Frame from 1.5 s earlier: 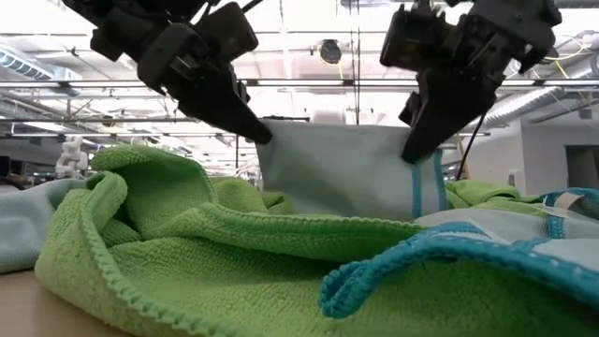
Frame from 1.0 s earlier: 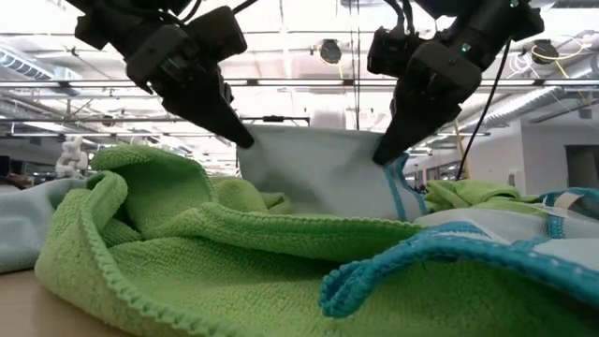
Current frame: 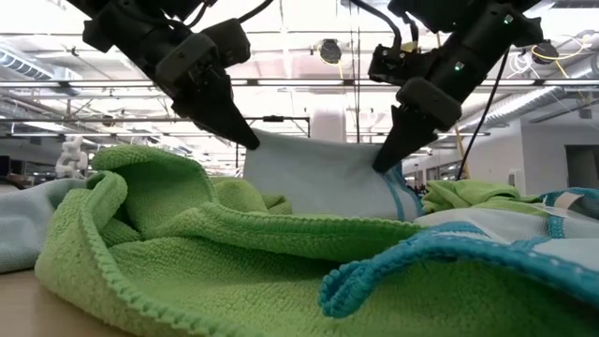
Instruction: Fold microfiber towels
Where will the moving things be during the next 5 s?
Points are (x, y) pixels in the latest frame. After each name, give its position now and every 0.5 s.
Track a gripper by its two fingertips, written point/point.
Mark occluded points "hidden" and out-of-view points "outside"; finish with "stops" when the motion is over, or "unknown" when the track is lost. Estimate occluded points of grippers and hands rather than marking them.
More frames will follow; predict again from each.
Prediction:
folded grey towel with blue trim: (329, 180) (336, 192) (343, 204) (348, 214) (348, 214) (348, 215) (347, 215) (342, 214) (339, 212) (340, 207) (341, 203)
robot's left gripper: (258, 147)/(258, 146) (252, 153)/(253, 151) (266, 139)/(269, 134) (288, 131)/(290, 126) (348, 170)/(353, 170) (358, 198)/(365, 205) (351, 213)/(355, 229) (339, 234)/(342, 240) (338, 216)/(339, 217) (347, 202)/(348, 202) (347, 200)/(349, 201)
robot's right gripper: (376, 169)/(377, 168) (371, 165)/(376, 159) (384, 180)/(382, 178) (388, 204)/(385, 203) (385, 191)/(380, 192) (383, 218)/(380, 217) (385, 167)/(381, 170) (389, 165)/(385, 168) (403, 193)/(393, 190) (401, 221)/(378, 201) (376, 222)/(372, 216)

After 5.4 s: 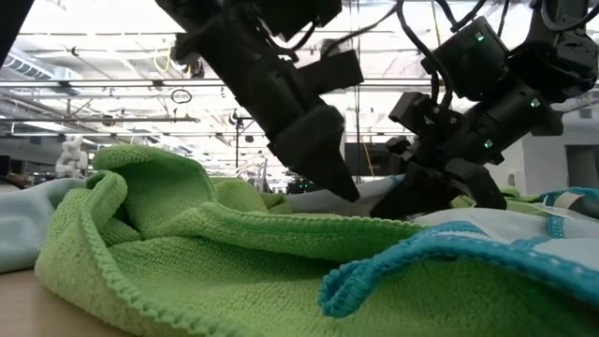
folded grey towel with blue trim: (342, 200) (339, 200) (312, 192) (263, 139) (222, 120) (209, 150) (208, 171) (210, 179) (212, 178) (213, 170) (212, 143)
robot's left gripper: (347, 186)/(355, 196) (341, 196)/(352, 215) (331, 203)/(332, 204) (268, 125)/(268, 126) (232, 98)/(232, 98) (220, 143)/(220, 144) (214, 161)/(214, 162) (216, 163)/(216, 164) (218, 174)/(218, 178) (219, 157)/(218, 159) (221, 121)/(221, 123)
robot's right gripper: (372, 218)/(371, 216) (369, 218)/(369, 217) (369, 216)/(366, 213) (394, 202)/(387, 199) (397, 195)/(391, 192) (397, 195)/(391, 192) (394, 192)/(388, 189) (391, 189)/(385, 186) (391, 189)/(385, 186) (391, 189)/(385, 186) (338, 85)/(339, 88)

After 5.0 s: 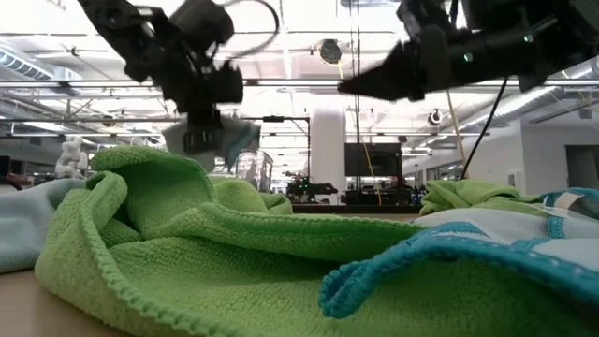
folded grey towel with blue trim: (212, 143) (217, 82) (225, 89) (223, 97) (225, 105) (221, 104) (222, 104) (226, 107) (227, 115) (225, 132) (216, 139)
robot's left gripper: (221, 121)/(221, 123) (227, 60)/(228, 61) (235, 64)/(236, 65) (237, 76)/(238, 77) (249, 78)/(249, 79) (242, 78)/(242, 78) (243, 84)/(244, 84) (250, 82)/(250, 81) (242, 99)/(242, 100) (238, 113)/(238, 113) (232, 122)/(233, 122)
robot's right gripper: (338, 85)/(339, 88) (326, 43)/(330, 49) (284, 12)/(287, 17) (234, 14)/(265, 11) (238, 73)/(264, 64) (260, 99)/(275, 87) (253, 93)/(269, 86) (258, 116)/(270, 105) (271, 115)/(277, 106) (266, 111)/(267, 109) (263, 110)/(278, 99)

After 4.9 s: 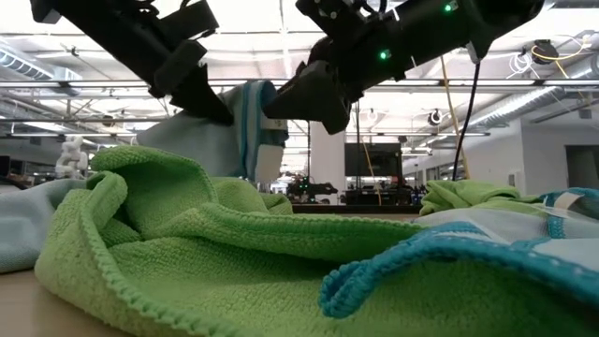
folded grey towel with blue trim: (215, 139) (222, 139) (227, 135) (224, 139) (234, 136) (246, 137) (253, 134) (237, 103) (217, 113) (206, 128) (200, 140)
robot's left gripper: (232, 121)/(233, 122) (238, 124)/(239, 124) (243, 122)/(244, 122) (235, 131)/(236, 131) (231, 133)/(231, 133) (228, 160)/(228, 161) (215, 169)/(214, 171) (208, 103)/(208, 104) (192, 112)/(192, 114) (172, 141)/(172, 142) (170, 145)/(170, 146)
robot's right gripper: (266, 113)/(277, 100) (244, 96)/(274, 90) (251, 126)/(271, 113) (259, 133)/(260, 132) (264, 113)/(264, 112) (269, 110)/(269, 109) (275, 109)/(276, 109) (261, 84)/(261, 84) (239, 86)/(240, 86) (225, 123)/(226, 123) (221, 126)/(222, 126)

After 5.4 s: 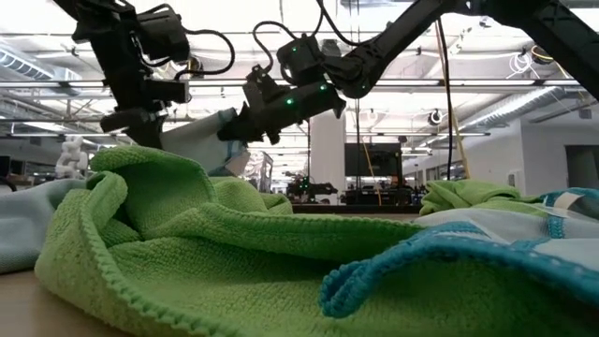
folded grey towel with blue trim: (199, 146) (202, 146) (206, 156) (210, 166) (214, 176) (218, 184) (221, 187) stops
robot's left gripper: (161, 160)/(160, 160) (172, 151)/(172, 151) (163, 176)/(163, 176) (169, 189)/(168, 189) (180, 185)/(179, 187) (195, 173)/(197, 179) (229, 160)/(230, 163) (249, 191)/(249, 192) (241, 187)/(241, 188) (254, 178)/(255, 180) (252, 207)/(253, 208)
robot's right gripper: (221, 134)/(221, 134) (230, 136)/(230, 137) (227, 151)/(228, 152) (229, 159)/(232, 163) (228, 157)/(235, 163) (239, 159)/(248, 161) (282, 135)/(287, 137) (324, 131)/(329, 131) (333, 134)/(338, 134) stops

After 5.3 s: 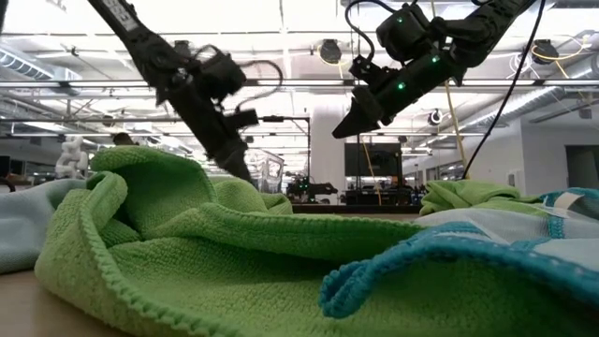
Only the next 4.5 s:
green microfiber towel: (262, 259) (262, 259) (262, 259) (262, 259) (262, 259) (262, 259) (262, 259) (263, 258) (264, 257) (284, 237)
crumpled grey towel with blue trim: (491, 250) (491, 250) (491, 250) (491, 250) (491, 250) (491, 250) (491, 250) (491, 249) (491, 248) (491, 221)
robot's left gripper: (251, 179)/(252, 180) (213, 128)/(213, 128) (198, 104)/(199, 104) (181, 121)/(181, 120) (211, 129)/(210, 120) (232, 104)/(231, 99) (220, 160)/(216, 170) (201, 173)/(187, 194) (210, 187)/(207, 195) (250, 116)/(250, 117)
robot's right gripper: (334, 134)/(338, 135) (343, 150)/(347, 150) (345, 141)/(346, 144) (354, 130)/(351, 134) (379, 117)/(370, 125) (407, 115)/(392, 123) (404, 110)/(390, 119) (403, 109)/(390, 119) (398, 103)/(385, 113) (389, 92)/(377, 103)

